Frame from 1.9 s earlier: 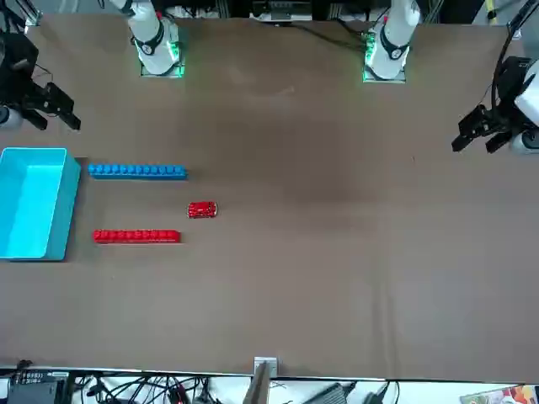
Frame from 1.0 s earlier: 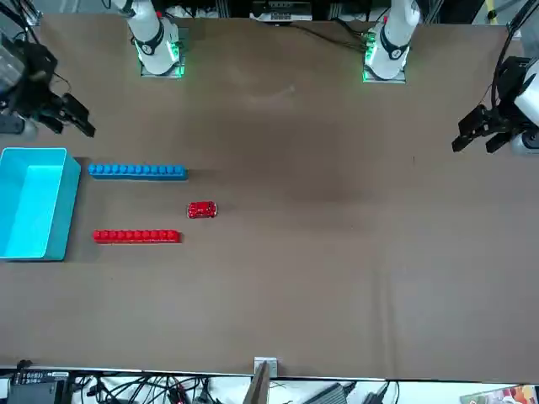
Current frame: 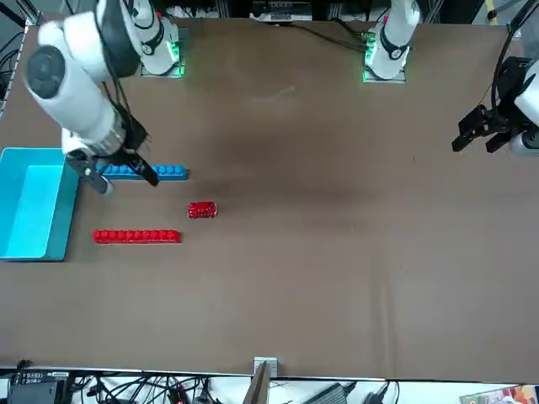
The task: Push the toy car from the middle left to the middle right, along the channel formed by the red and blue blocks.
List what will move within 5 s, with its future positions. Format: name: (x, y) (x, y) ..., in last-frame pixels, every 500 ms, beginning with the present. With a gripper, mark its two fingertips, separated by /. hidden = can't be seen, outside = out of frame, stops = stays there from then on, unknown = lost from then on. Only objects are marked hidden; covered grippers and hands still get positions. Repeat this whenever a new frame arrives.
left gripper: (156, 184)/(136, 170) (175, 202)/(163, 186) (181, 215)/(175, 198) (184, 224)/(182, 204) (188, 226)/(186, 207) (191, 229)/(191, 209) (193, 228)/(194, 208) (195, 228)/(196, 207) (194, 225)/(195, 208) stops

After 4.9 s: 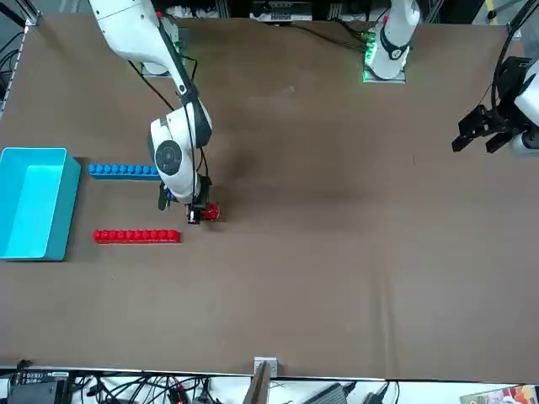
red toy car: (205, 212) (206, 212) (213, 213) (220, 213) (227, 214) (233, 215) (240, 215) (234, 214) (213, 212) (162, 209) (111, 206)
left gripper: (195, 223)/(195, 208) (196, 222)/(197, 207) (203, 222)/(204, 207) (210, 223)/(211, 208) (217, 223)/(218, 208) (225, 223)/(225, 208) (232, 223)/(232, 208) (237, 228)/(237, 209) (236, 231)/(236, 210) (223, 230)/(221, 210) (210, 229)/(206, 210)

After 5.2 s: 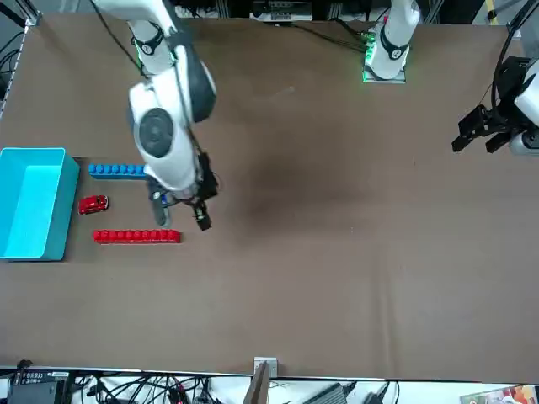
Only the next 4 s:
left gripper: (205, 229)/(200, 210) (168, 220)/(152, 203) (131, 211)/(103, 196) (103, 196)/(72, 185) (77, 180)/(43, 173) (64, 162)/(28, 159) (68, 147)/(32, 144) (70, 128)/(35, 126) (72, 119)/(36, 117)

